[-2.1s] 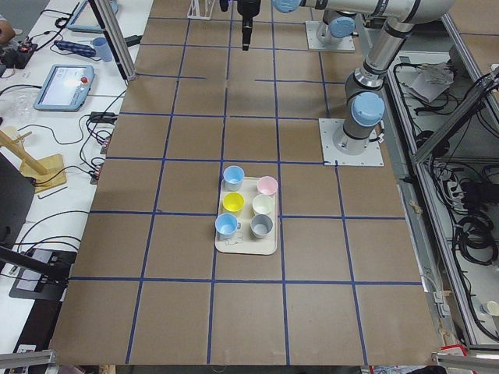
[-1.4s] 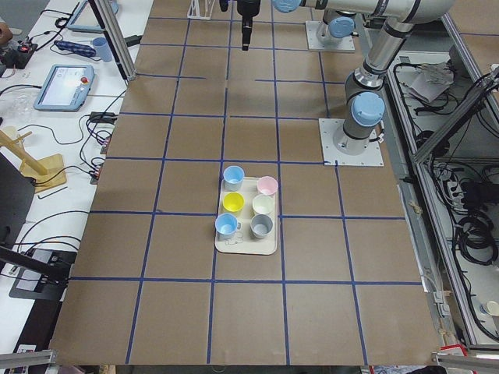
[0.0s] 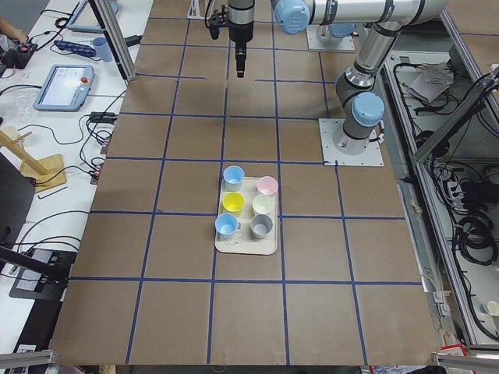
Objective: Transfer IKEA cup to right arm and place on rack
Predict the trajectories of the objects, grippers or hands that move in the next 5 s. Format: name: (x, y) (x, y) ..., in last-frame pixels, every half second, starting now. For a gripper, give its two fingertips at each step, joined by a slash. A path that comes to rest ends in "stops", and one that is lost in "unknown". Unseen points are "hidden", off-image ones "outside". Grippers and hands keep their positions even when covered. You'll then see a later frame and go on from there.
robot's left gripper: (241, 77)/(241, 61) (237, 108)/(240, 89) (236, 139)/(240, 118) (233, 180)/(240, 159) (243, 212)/(248, 188) (251, 214)/(253, 190) (252, 232)/(255, 208) (255, 245)/(260, 220) (256, 243)/(260, 225) (257, 238)/(258, 234) (255, 237)/(255, 236)

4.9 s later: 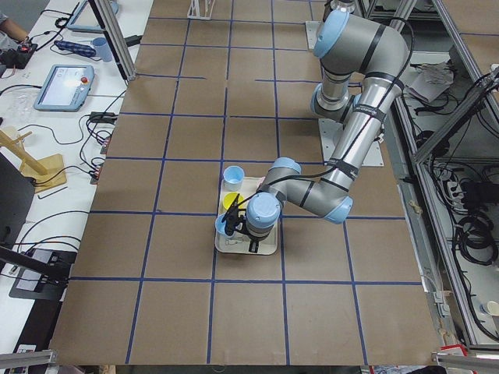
robot's left gripper: (255, 238)/(255, 237) (259, 215)/(260, 214) (259, 145)/(259, 144) (255, 70)/(255, 69) (245, 39)/(245, 39) (237, 20)/(237, 19) (232, 14)/(232, 13) (233, 6)/(233, 5) stops
robot's right gripper: outside outside outside outside outside/(237, 0) outside/(237, 2) outside/(239, 7) outside/(237, 9) outside/(237, 5) stops

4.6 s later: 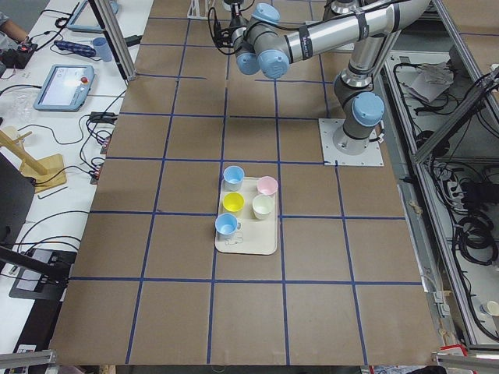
robot's left gripper: (233, 7)/(233, 6) (233, 7)/(233, 6) (234, 15)/outside (236, 22)/outside (242, 34)/(236, 8) (241, 37)/(235, 12) (241, 42)/(237, 22) (242, 48)/(239, 32) (238, 49)/(234, 33) (237, 54)/(234, 38) (234, 57)/(233, 42)
robot's right gripper: outside/(236, 3) outside/(235, 2) outside/(235, 2) outside outside outside outside outside outside outside outside

